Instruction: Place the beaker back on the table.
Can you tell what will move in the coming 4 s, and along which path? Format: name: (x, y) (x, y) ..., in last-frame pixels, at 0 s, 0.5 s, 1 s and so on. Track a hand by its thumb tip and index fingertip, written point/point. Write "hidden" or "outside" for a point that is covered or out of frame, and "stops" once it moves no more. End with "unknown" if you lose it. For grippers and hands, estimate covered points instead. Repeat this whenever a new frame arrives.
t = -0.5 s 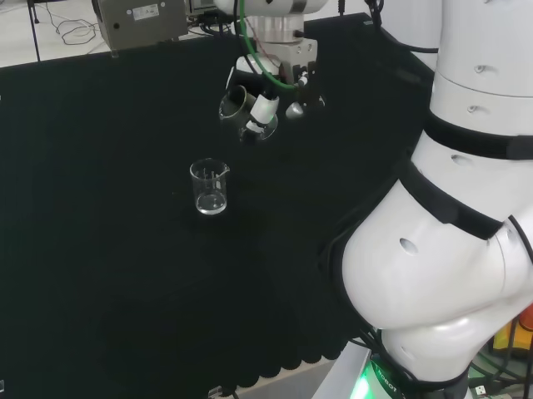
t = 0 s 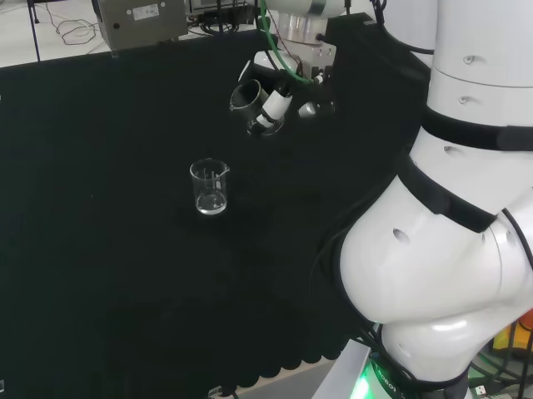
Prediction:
clear glass beaker: (257, 108) (261, 113) (265, 118) (267, 126) (270, 133) (272, 140) stops
five-fingered robot hand: (241, 88)/(253, 131) (247, 94)/(255, 133) (252, 100)/(257, 135) (256, 107)/(259, 142) (259, 115)/(262, 149) (262, 122)/(264, 155) (260, 123)/(263, 154) (257, 123)/(263, 153) (255, 124)/(262, 152)

